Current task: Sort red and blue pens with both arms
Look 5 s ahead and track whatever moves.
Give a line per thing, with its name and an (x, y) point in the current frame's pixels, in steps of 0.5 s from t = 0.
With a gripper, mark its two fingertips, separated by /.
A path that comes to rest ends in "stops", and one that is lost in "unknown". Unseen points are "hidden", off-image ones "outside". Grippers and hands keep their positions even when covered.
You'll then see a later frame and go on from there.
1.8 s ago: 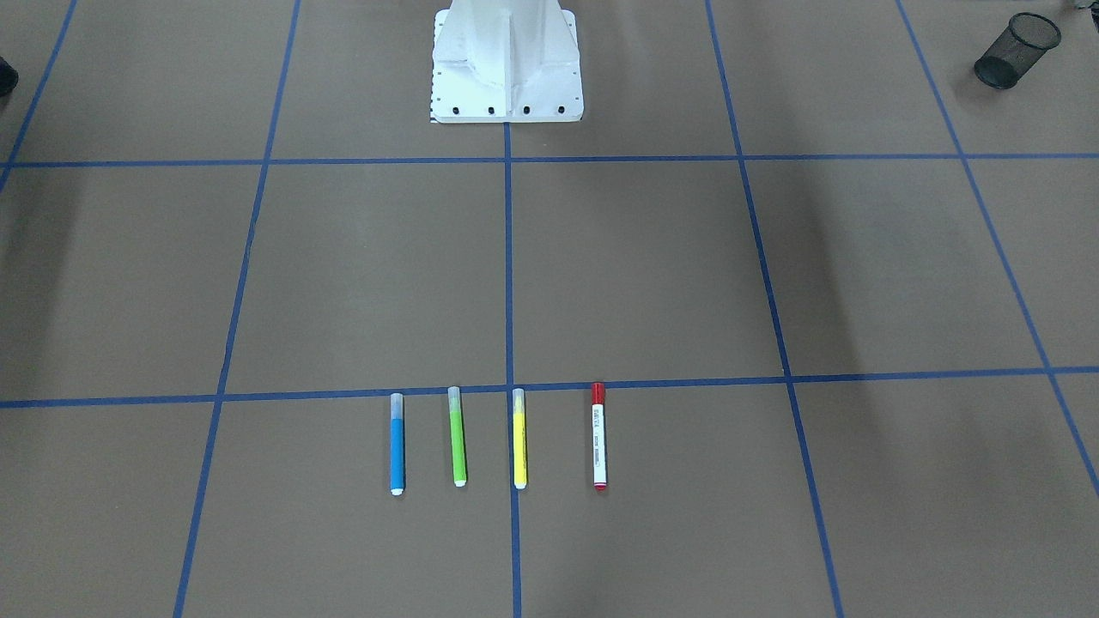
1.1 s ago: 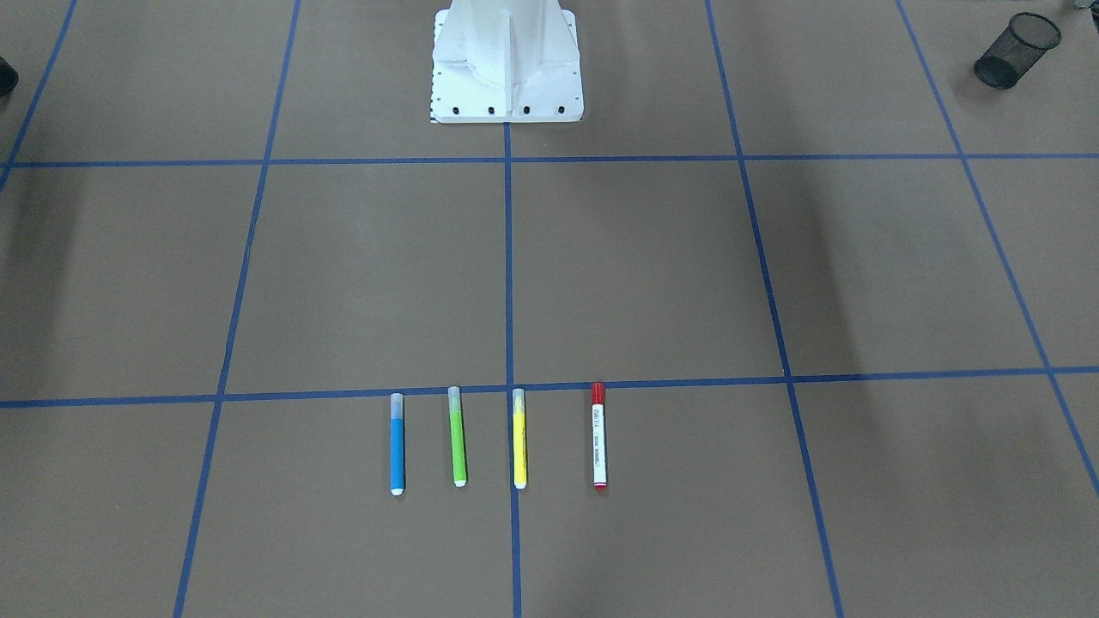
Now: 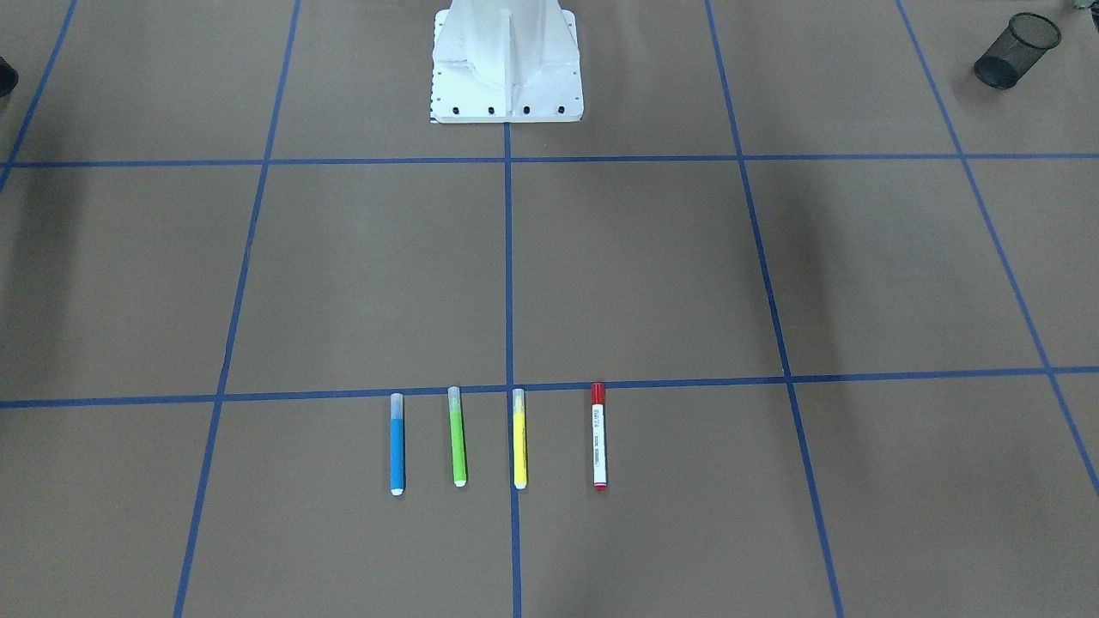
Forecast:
red and white marker: (598, 436) (598, 436) (598, 436) (598, 436) (598, 436) (598, 436) (598, 436) (598, 436) (598, 436) (612, 446) (643, 466)
robot's left gripper: outside outside (1056, 397)/(980, 378) (840, 429)/(767, 416) (697, 415)/(628, 408) (641, 403)/(578, 400) (631, 408)/(573, 404) (621, 409)/(568, 405) (613, 407)/(572, 404) (600, 406)/(584, 405) (613, 420)/(601, 420)
robot's right gripper: outside outside outside outside (85, 334)/(11, 343) (111, 337)/(37, 346) (124, 337)/(50, 346) (128, 338)/(54, 348) (130, 340)/(56, 349) stops

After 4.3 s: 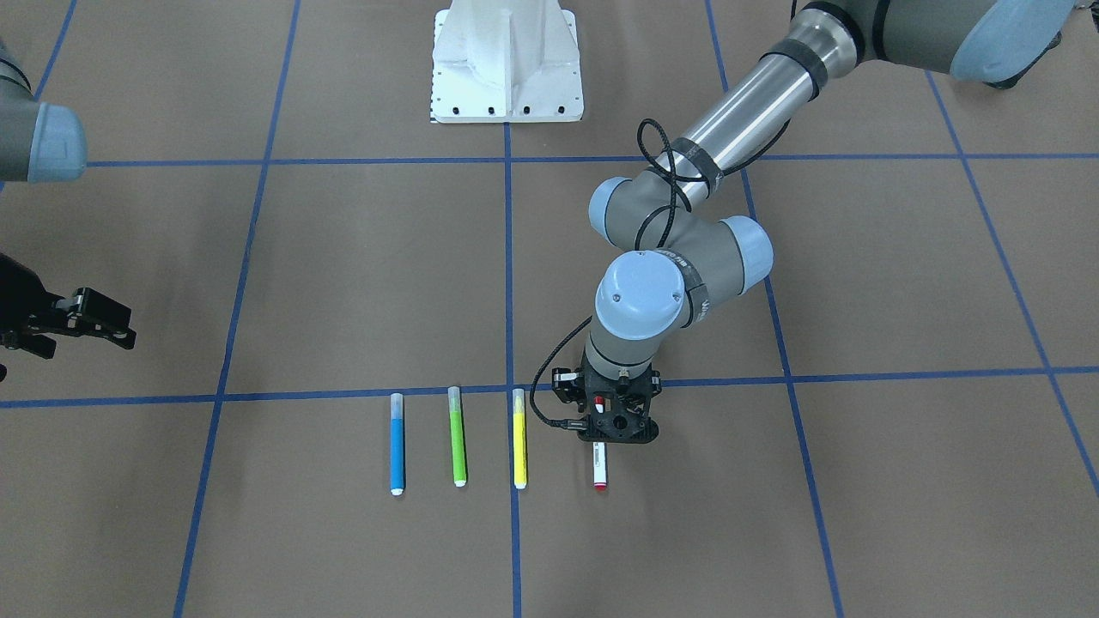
red and white marker: (598, 436) (629, 456) (660, 477) (727, 496) (775, 508) (782, 510) stops
robot's left gripper: (608, 406)/(576, 405) (599, 409)/(587, 408) (644, 437)/(632, 437) (724, 459)/(711, 459) (765, 468)/(752, 468) stops
robot's right gripper: (131, 342)/(57, 352) (132, 343)/(58, 352) (163, 346)/(89, 356) (285, 358)/(213, 363) (355, 387)/(285, 391) (392, 410)/(323, 417) (414, 413)/(349, 421) (414, 413)/(360, 420) (418, 420)/(373, 425) (414, 421)/(380, 425) (410, 421)/(383, 424)

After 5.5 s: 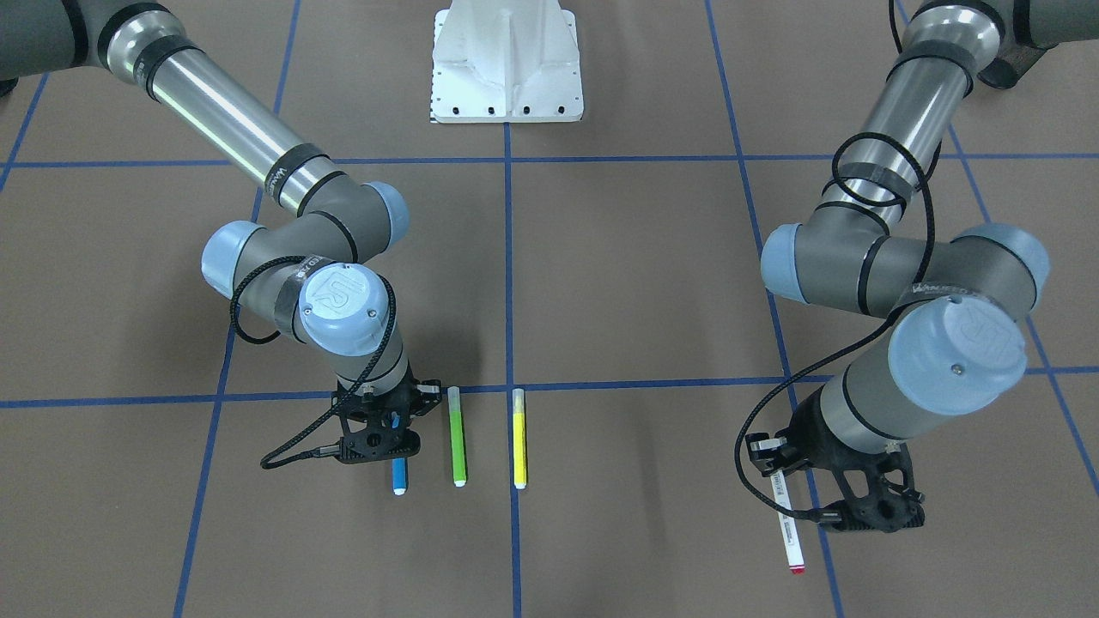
red and white marker: (783, 512) (797, 514) (811, 517) hidden hidden hidden hidden hidden hidden hidden hidden
blue marker: (398, 445) (385, 458) (364, 468) (243, 437) (122, 407) (7, 378) hidden hidden hidden hidden hidden
robot's left gripper: (770, 469)/(757, 469) (771, 469)/(758, 469) (802, 476)/(789, 476) (907, 483)/(893, 482) (1023, 458)/(1008, 456) outside outside outside outside outside outside
robot's right gripper: (404, 421)/(390, 423) (402, 432)/(389, 434) (377, 442)/(363, 444) (273, 434)/(258, 437) (150, 404)/(133, 407) (11, 351)/outside outside outside outside outside outside

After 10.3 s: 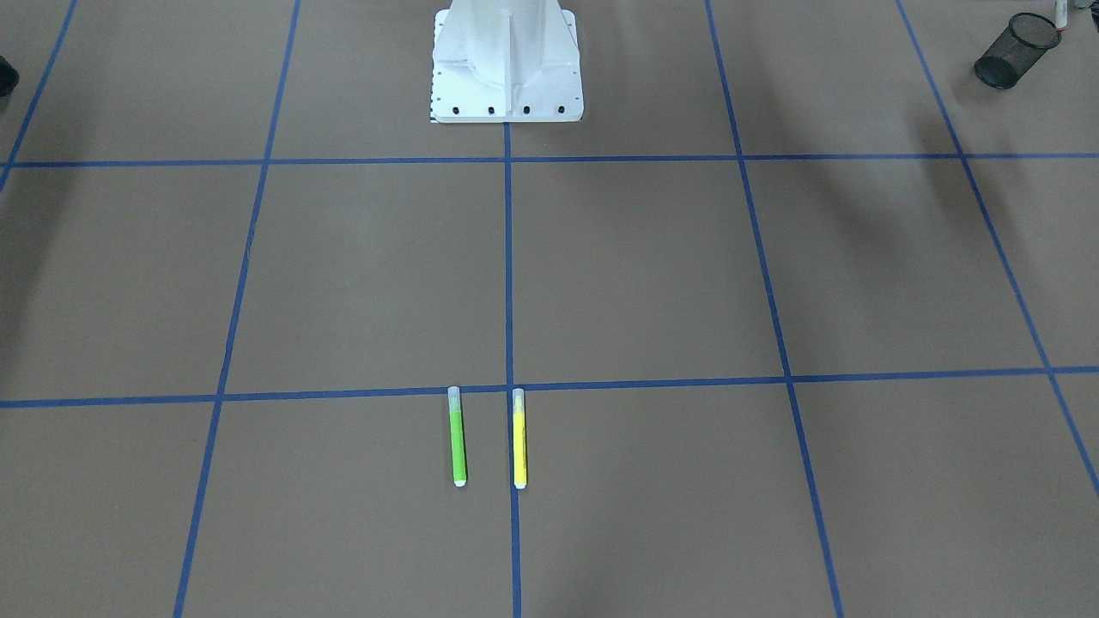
red and white marker: (1063, 3) (1053, 9) (1043, 15) (1030, 30) (1017, 44) stops
robot's left gripper: outside outside outside outside (1057, 1)/(1052, 25) outside outside outside outside outside outside

